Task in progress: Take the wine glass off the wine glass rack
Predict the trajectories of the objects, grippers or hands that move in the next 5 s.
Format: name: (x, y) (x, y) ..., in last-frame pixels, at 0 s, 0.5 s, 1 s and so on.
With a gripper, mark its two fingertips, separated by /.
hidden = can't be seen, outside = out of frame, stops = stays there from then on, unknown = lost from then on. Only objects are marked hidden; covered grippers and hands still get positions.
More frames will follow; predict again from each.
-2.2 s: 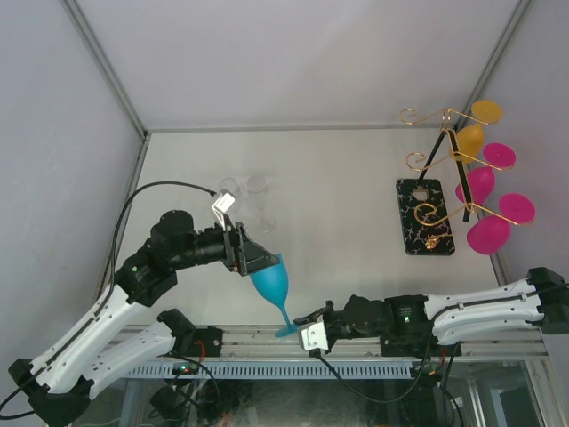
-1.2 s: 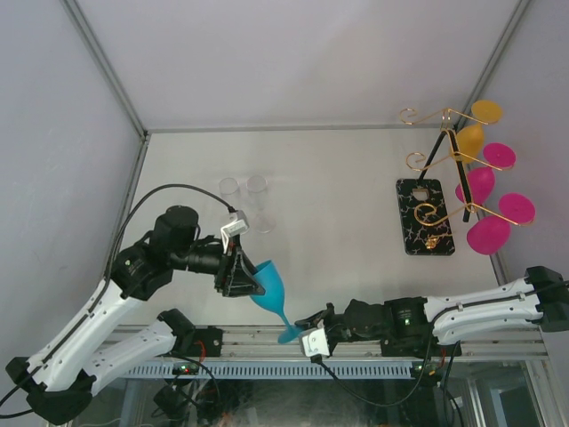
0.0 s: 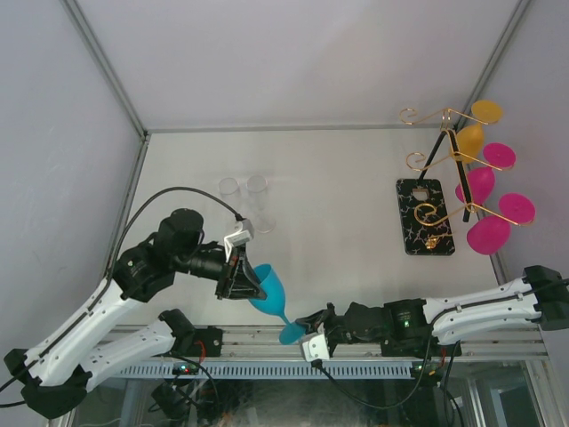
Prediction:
blue wine glass: (270, 296) (269, 294) (233, 266) (230, 249) (231, 240) (232, 237) stops
robot's left gripper: (266, 295)/(266, 298) (262, 293)/(262, 293) (239, 264)/(239, 264) (238, 247)/(238, 247) (249, 238)/(249, 238) (250, 233)/(250, 233) (249, 232)/(250, 232) (246, 234)/(246, 234) (245, 233)/(245, 233) (244, 232)/(246, 233) (227, 218)/(247, 223)
robot's right gripper: (296, 321)/(296, 320) (298, 317)/(297, 312) (300, 312)/(301, 289) (303, 297)/(311, 273) (307, 291)/(318, 267) (313, 286)/(326, 262) stops

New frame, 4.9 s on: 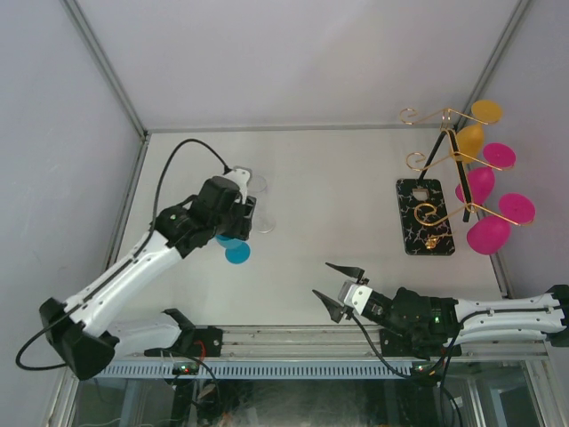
pink wine glass: (500, 224) (500, 224) (500, 224) (500, 224) (500, 224) (500, 224) (500, 224) (498, 223) (482, 216) (457, 208) (446, 206)
pink wine glass: (485, 174) (485, 174) (485, 174) (485, 174) (485, 174) (485, 174) (485, 174) (483, 173) (473, 169) (458, 164) (451, 162)
yellow wine glass: (474, 133) (474, 133) (474, 133) (474, 133) (474, 133) (474, 133) (474, 133) (472, 131) (470, 130) hidden (460, 123)
gold wire rack with black marble base: (433, 197) (433, 197) (433, 197) (433, 197) (433, 197) (433, 197) (433, 197) (432, 196) (423, 190) (411, 182) (405, 178)
robot's left gripper: (231, 221)/(249, 226) (184, 225)/(216, 229) (153, 248)/(186, 242) (154, 256)/(184, 246) (158, 255)/(189, 246) stops
robot's right gripper: (314, 288)/(325, 264) (308, 292)/(322, 262) (301, 256)/(325, 231) (373, 195)/(407, 190) (443, 175)/(482, 189) (435, 161)/(468, 175) (440, 149)/(471, 165) (434, 143)/(463, 158) (421, 135)/(450, 148) (401, 127)/(429, 137) (406, 121)/(435, 132)

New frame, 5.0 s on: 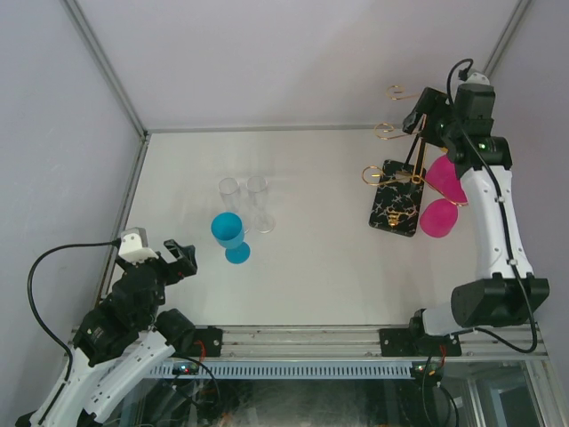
pink wine glass: (446, 206) (446, 206) (446, 206) (446, 206) (446, 206) (445, 205) (449, 206) (461, 211) (468, 212) (465, 216) (456, 210)
robot's right gripper: (405, 121)/(435, 132) (476, 156)/(511, 176) (470, 185)/(490, 208) (469, 187)/(482, 204) (464, 189)/(475, 203) (469, 190)/(476, 201) (472, 191)/(475, 194) (474, 188)/(475, 188) (476, 191)/(476, 192) (475, 197)/(475, 198) (468, 194)/(469, 195)

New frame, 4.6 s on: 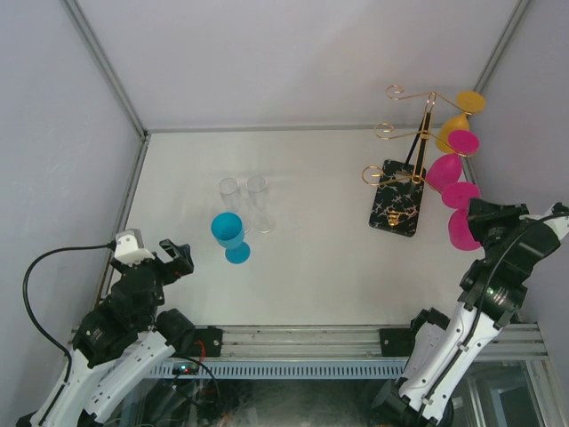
pink wine glass: (464, 217) (453, 208) (453, 198) (470, 194) (477, 202) (458, 213) (438, 224) (386, 236) (333, 249) (288, 257) (276, 251)
robot's left gripper: (155, 255)/(186, 245) (155, 255)/(186, 245) (155, 255)/(186, 245) (155, 256)/(186, 245) (155, 255)/(186, 245) (155, 255)/(186, 245) (155, 255)/(186, 245) (159, 255)/(189, 245) (186, 245)/(211, 244) (245, 245)/(258, 254) (258, 253)/(264, 259)
robot's right gripper: (474, 199)/(474, 199) (468, 190)/(468, 190) (469, 178)/(469, 179) (487, 174)/(487, 175) (495, 192)/(495, 193) (474, 211)/(475, 212) (451, 205)/(451, 206) (407, 211)/(407, 211) (347, 236)/(347, 236) (280, 254)/(280, 254) (274, 243)/(275, 243)

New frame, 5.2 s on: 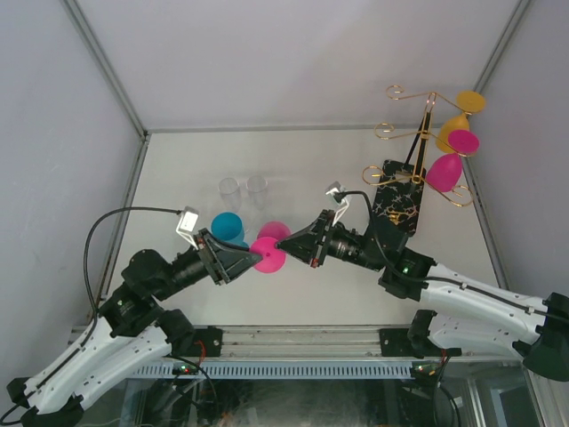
pink wine glass: (270, 247) (271, 246) (272, 244) (272, 243) (275, 242) (283, 246) (282, 256) (277, 264) (276, 270) (274, 276) (273, 279)
robot's left gripper: (259, 252)/(262, 255) (263, 253)/(263, 253) (263, 252)/(263, 252) (261, 251)/(261, 251) (258, 247)/(260, 251) (231, 242)/(243, 253) (228, 243)/(245, 250) (238, 228)/(260, 234) (270, 248)/(288, 261) (272, 270)/(281, 289) (264, 274)/(269, 289)
robot's right gripper: (276, 244)/(276, 243) (280, 246)/(281, 244) (279, 267)/(285, 258) (266, 264)/(267, 262) (266, 266)/(266, 265) (285, 278)/(285, 277) (296, 299)/(296, 298) (296, 298)/(296, 297) (295, 300)/(295, 299) stops

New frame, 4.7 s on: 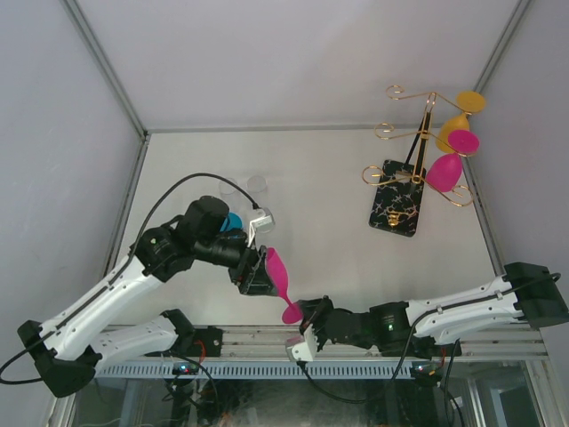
pink wine glass: (274, 278) (273, 280) (272, 282) (271, 283) (270, 282) (269, 281) (266, 274) (259, 253) (260, 250) (262, 247) (263, 244)
robot's left gripper: (268, 275)/(277, 292) (265, 277)/(268, 289) (266, 283)/(267, 288) (266, 287)/(266, 287) (266, 288)/(266, 288) (264, 287)/(264, 287) (261, 278)/(261, 278) (262, 255)/(262, 255) (263, 246)/(263, 246) (270, 246)/(270, 246) (273, 244)/(273, 244)
robot's right gripper: (298, 304)/(298, 303) (297, 304)/(296, 303) (296, 304)/(296, 304) (296, 305)/(296, 304) (297, 304)/(297, 303) (297, 303)/(296, 300) (302, 298)/(301, 288) (316, 284)/(324, 268) (334, 249)/(355, 243) (347, 214)/(373, 211) (362, 205)/(385, 203)

